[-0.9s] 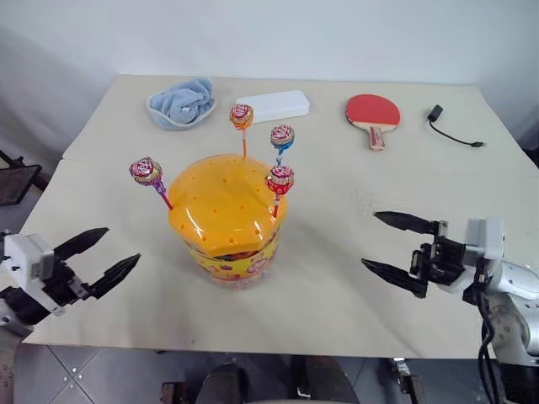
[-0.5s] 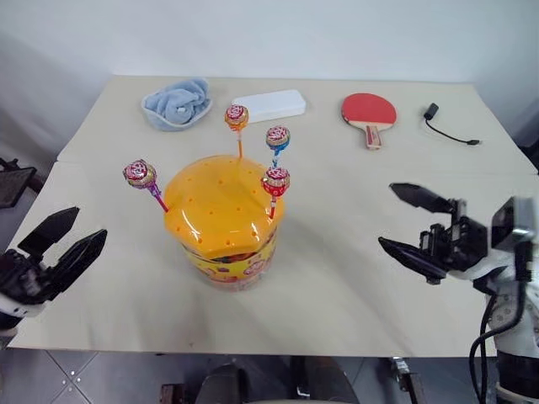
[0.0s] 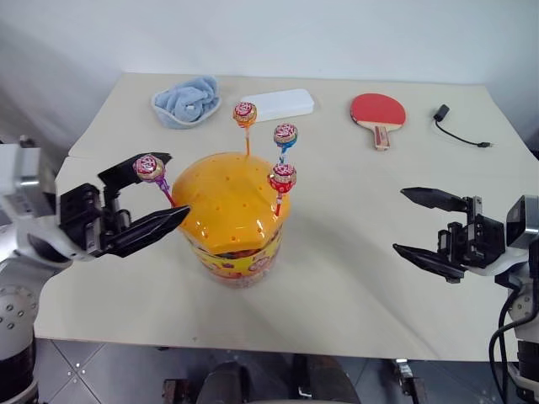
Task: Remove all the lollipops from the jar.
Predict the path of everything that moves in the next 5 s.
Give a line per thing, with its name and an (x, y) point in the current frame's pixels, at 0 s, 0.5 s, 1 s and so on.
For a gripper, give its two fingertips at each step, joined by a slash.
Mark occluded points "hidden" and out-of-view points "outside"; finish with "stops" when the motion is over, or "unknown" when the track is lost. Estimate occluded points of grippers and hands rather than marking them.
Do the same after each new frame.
purple lollipop: (154, 175) (162, 173) (4, 160) (56, 242) (126, 213) (125, 213) (124, 213) (126, 213) (124, 214) (132, 211) (131, 211)
red lollipop: (281, 184) (288, 183) (271, 189) (290, 191) (287, 189) (279, 186) (279, 186) (309, 163) (389, 198) (419, 224) (417, 227)
blue lollipop: (285, 144) (291, 142) (279, 147) (295, 151) (296, 149) (289, 146) (289, 146) (289, 145) (290, 147) (296, 145) (294, 143)
orange lollipop: (245, 124) (253, 122) (243, 121) (260, 125) (260, 125) (252, 123) (252, 123) (256, 120) (255, 121) (262, 121) (259, 120)
left gripper: (172, 156)/(190, 207) (187, 183)/(190, 193) (19, 162)/(30, 165) (69, 249)/(73, 250) (76, 235)/(101, 247) (112, 207)/(130, 238) (140, 195)/(153, 238) (146, 192)/(156, 238) (159, 199)/(168, 251) (157, 207)/(165, 258) (130, 215)/(142, 259)
right gripper: (400, 191)/(392, 245) (405, 193)/(397, 250) (398, 164)/(395, 238) (364, 195)/(363, 257) (375, 194)/(367, 246) (344, 174)/(337, 232) (290, 175)/(283, 231) (294, 169)/(291, 185) (382, 202)/(381, 205) (423, 223)/(413, 235) (351, 164)/(345, 193)

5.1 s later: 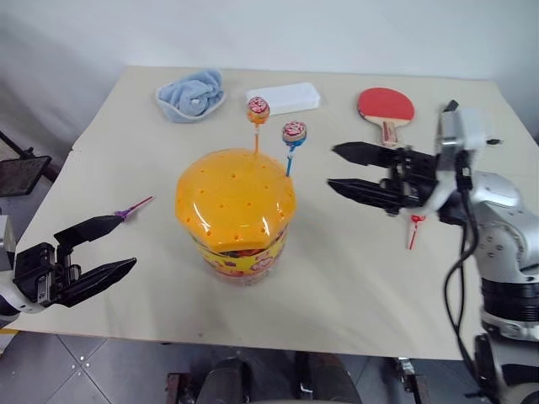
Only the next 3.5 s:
blue lollipop: (293, 143) (297, 150) (425, 114) (458, 229) (461, 251) hidden hidden (469, 256)
orange lollipop: (258, 120) (263, 122) (272, 121) (255, 121) (258, 121) (264, 120) (256, 121) (415, 65)
left gripper: (124, 217)/(136, 259) (131, 207)/(145, 251) (171, 206)/(178, 261) (167, 212)/(173, 267) (150, 206)/(159, 258) (125, 205)/(141, 247) (131, 199)/(148, 243) (175, 188)/(181, 245)
right gripper: (332, 148)/(327, 181) (289, 154)/(287, 166) (410, 120)/(407, 125) (456, 218)/(448, 227) (410, 191)/(396, 215) (266, 114)/(259, 149) (242, 130)/(241, 139) (397, 82)/(395, 88)

